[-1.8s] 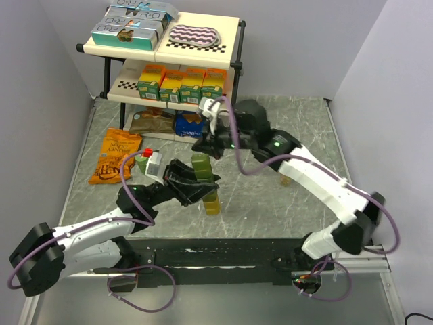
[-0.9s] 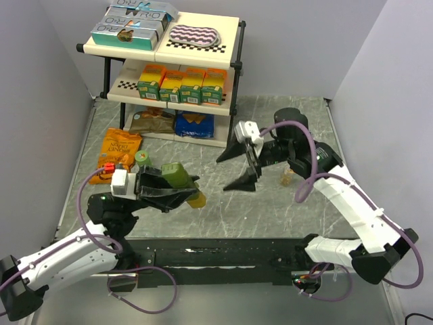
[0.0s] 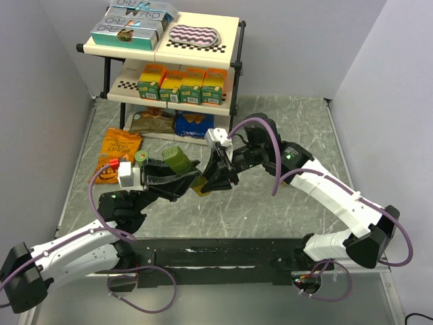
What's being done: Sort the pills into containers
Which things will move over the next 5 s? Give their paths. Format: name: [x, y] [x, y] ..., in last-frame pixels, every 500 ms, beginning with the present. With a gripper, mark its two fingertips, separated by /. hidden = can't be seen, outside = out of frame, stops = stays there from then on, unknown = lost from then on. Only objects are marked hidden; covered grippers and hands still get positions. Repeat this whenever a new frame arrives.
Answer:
green and yellow pill organizer: [187, 171] [191, 167] [202, 164] [207, 168] [212, 175] [211, 184] [210, 185] [212, 190] [215, 192] [224, 190] [224, 190]
robot's left gripper: [198, 163]/[200, 171] [190, 155]/[198, 181] [181, 152]/[195, 166] [166, 153]/[181, 158] [188, 161]/[203, 158] [206, 178]/[213, 178] [212, 183]/[217, 183] [214, 188]/[218, 190] [212, 190]/[218, 194] [218, 189]/[225, 196] [218, 189]/[225, 197]
robot's right gripper: [200, 189]/[198, 182] [209, 180]/[208, 172] [222, 172]/[222, 164] [232, 173]/[232, 165] [237, 176]/[236, 169] [237, 181]/[235, 173] [237, 180]/[236, 172] [238, 185]/[236, 177] [236, 198]/[233, 172] [246, 190]/[250, 165] [245, 188]/[252, 167]

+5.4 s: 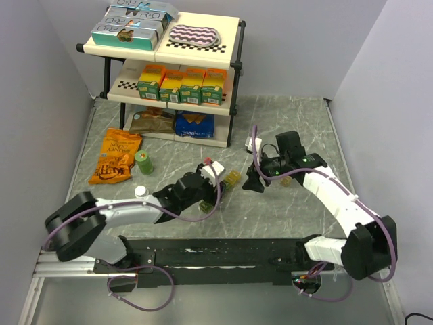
robot's left gripper: [213, 179]/[226, 191] [192, 186]/[205, 190] [195, 196]/[209, 206] [205, 197]/[217, 209] [200, 200]/[213, 211] [203, 203]/[211, 209] [204, 203]/[211, 209] [205, 202]/[212, 209] [205, 202]/[212, 208] [194, 191]/[213, 204] [173, 147]/[193, 154]
robot's right gripper: [242, 187]/[247, 174] [234, 197]/[229, 180] [230, 193]/[224, 178] [229, 188]/[223, 174] [228, 186]/[223, 172] [224, 182]/[221, 168] [220, 173]/[218, 162] [215, 172]/[213, 161] [216, 175]/[214, 164] [225, 154]/[227, 139] [265, 166]/[279, 147]

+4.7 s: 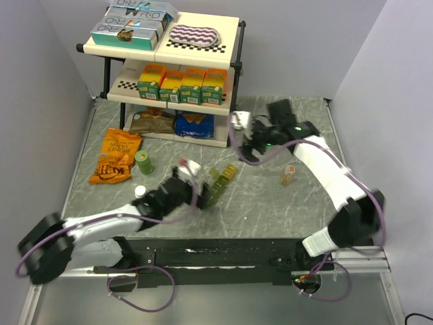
clear pill bottle: [288, 176] [288, 176] [288, 176] [288, 176] [288, 176] [275, 177] [247, 181] [241, 187] [237, 189] [233, 192] [228, 190]
small bottle cap with orange top: [290, 169] [290, 169] [290, 169] [290, 169] [290, 169] [279, 172] [255, 178] [250, 183] [248, 185] [245, 188] [238, 184]
robot's left gripper: [191, 181]/[210, 192] [170, 144]/[190, 153] [163, 158]/[184, 167] [162, 158]/[184, 167] [162, 158]/[184, 167] [178, 161]/[194, 174] [230, 181]/[239, 207] [239, 173]/[251, 195] [243, 181]/[250, 195] [236, 191]/[238, 205] [229, 188]/[235, 202]
robot's right gripper: [239, 159]/[244, 137] [274, 162]/[291, 150] [282, 163]/[296, 159] [283, 168]/[296, 164] [283, 172]/[293, 168] [279, 171]/[287, 166] [251, 179]/[254, 169] [247, 186]/[249, 177] [247, 187]/[248, 179] [243, 197]/[239, 183] [236, 189]/[240, 171]

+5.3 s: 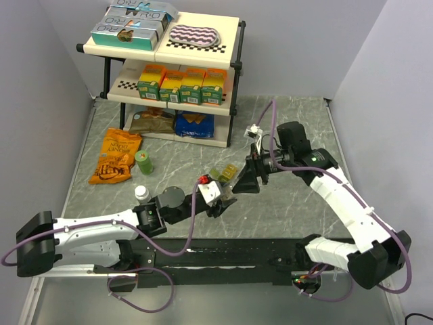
clear pill bottle: [228, 190] [228, 187] [227, 197] [228, 193] [228, 187] [229, 186] [233, 199] [232, 201] [228, 195] [226, 189] [226, 189]
small bottle cap with orange top: [236, 183] [237, 181] [239, 192] [239, 187] [238, 181] [237, 178] [240, 192] [239, 195] [234, 188] [232, 182] [232, 182]
robot's left gripper: [230, 185]/[236, 198] [228, 181]/[236, 194] [230, 197]/[232, 211] [230, 191]/[233, 205] [232, 183]/[239, 196] [231, 178]/[239, 191] [236, 189]/[241, 203] [236, 201]/[239, 215] [228, 188]/[234, 201] [229, 183]/[236, 196] [227, 183]/[235, 196]
robot's right gripper: [232, 190]/[237, 178] [233, 185]/[235, 180] [238, 204]/[233, 192] [238, 197]/[235, 171] [234, 184]/[238, 172] [233, 180]/[237, 174] [238, 194]/[234, 182] [240, 208]/[233, 193] [229, 193]/[232, 173] [227, 185]/[234, 173] [227, 185]/[230, 176]

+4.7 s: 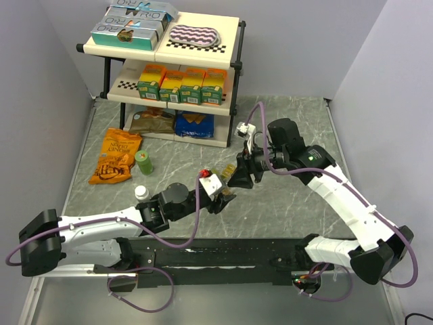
green and yellow pill organizer: [219, 186] [219, 186] [219, 186] [219, 186] [219, 186] [219, 186] [219, 186] [219, 186] [219, 186] [220, 189] [221, 196]
clear pill bottle: [226, 188] [225, 190] [222, 204] [213, 208] [207, 203] [202, 199] [195, 195] [187, 194] [186, 194] [189, 195] [194, 201]
small bottle cap with orange top: [232, 181] [232, 183] [232, 182] hidden hidden hidden [277, 179] stops
robot's left gripper: [228, 182]/[236, 195] [228, 185]/[234, 199] [225, 201]/[229, 215] [215, 204]/[219, 218] [206, 200]/[213, 213] [201, 195]/[209, 208] [191, 189]/[199, 202] [187, 190]/[195, 203] [186, 189]/[193, 202] [186, 190]/[194, 203] [192, 196]/[198, 210]
robot's right gripper: [228, 184]/[232, 175] [229, 190]/[228, 180] [230, 193]/[224, 182] [252, 172]/[256, 163] [273, 179]/[279, 174] [271, 183]/[281, 175] [250, 183]/[243, 163] [234, 177]/[222, 161] [236, 181]/[226, 167] [240, 190]/[235, 180] [240, 199]/[236, 190]

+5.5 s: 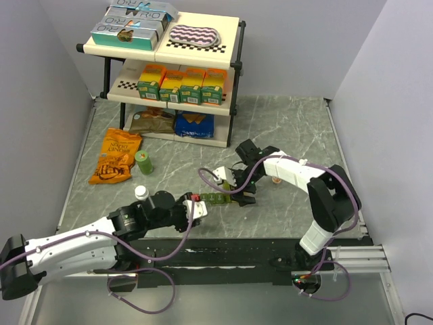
clear pill bottle: [196, 205] [205, 199] [218, 190] [217, 192] [218, 194] [219, 194] [219, 194] [219, 195] stops
robot's left gripper: [197, 206]/[201, 219] [201, 201]/[202, 214] [209, 190]/[210, 202] [212, 193]/[213, 204] stops
robot's right gripper: [241, 205]/[237, 188] [254, 180]/[258, 159] [266, 168]/[276, 150] [270, 165]/[281, 148] [271, 164]/[283, 147] [272, 165]/[284, 148] [273, 165]/[284, 149] stops

